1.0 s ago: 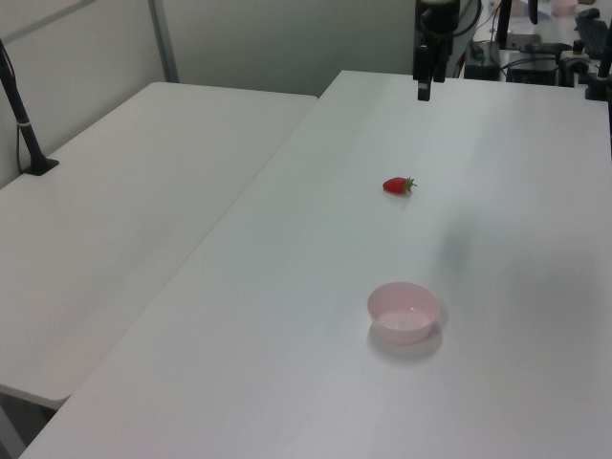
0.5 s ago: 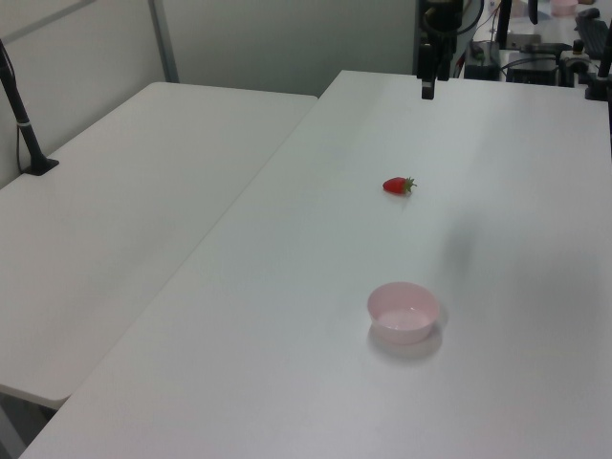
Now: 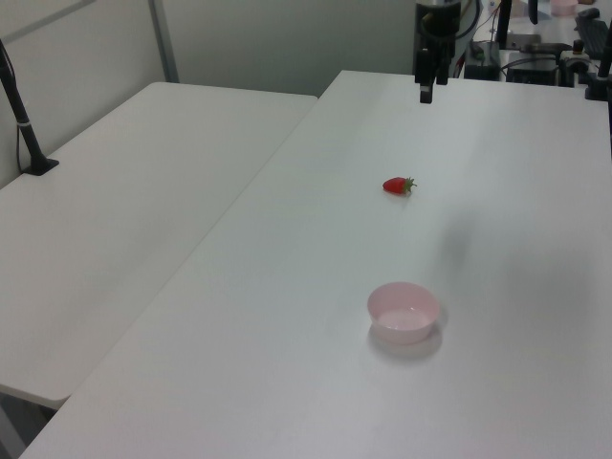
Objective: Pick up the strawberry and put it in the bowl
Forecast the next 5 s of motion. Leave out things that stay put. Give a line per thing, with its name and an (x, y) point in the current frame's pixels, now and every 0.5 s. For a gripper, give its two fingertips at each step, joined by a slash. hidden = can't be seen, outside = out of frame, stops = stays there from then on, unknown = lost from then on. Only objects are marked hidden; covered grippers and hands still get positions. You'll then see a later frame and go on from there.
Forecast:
red strawberry: (398, 186) (398, 186) (398, 185) (398, 185) (394, 188) (391, 199) (401, 251) (401, 290) (398, 312) stops
gripper: (441, 86)/(426, 103) (434, 109)/(418, 127) (420, 151)/(401, 169) (411, 176)/(395, 191) (403, 185)/(394, 195) (398, 194)/(392, 206) (405, 246)/(404, 262) (408, 288)/(407, 307) (400, 288)/(397, 318) (397, 185)/(385, 217) (438, 96)/(419, 118)

